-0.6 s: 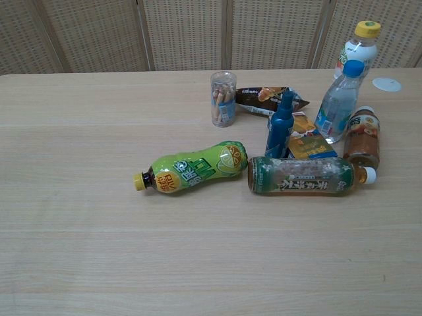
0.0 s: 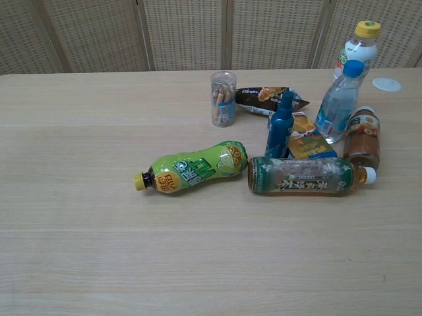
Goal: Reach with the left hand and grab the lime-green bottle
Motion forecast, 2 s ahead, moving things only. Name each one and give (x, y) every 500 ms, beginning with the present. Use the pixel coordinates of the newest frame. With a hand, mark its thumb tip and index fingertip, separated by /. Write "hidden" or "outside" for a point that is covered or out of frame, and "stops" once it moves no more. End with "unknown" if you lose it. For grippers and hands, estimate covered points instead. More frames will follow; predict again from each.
left robot hand: outside (5, 104)/(45, 33) (123, 166)/(155, 103) (178, 184)/(199, 126) (195, 191)/(220, 138)

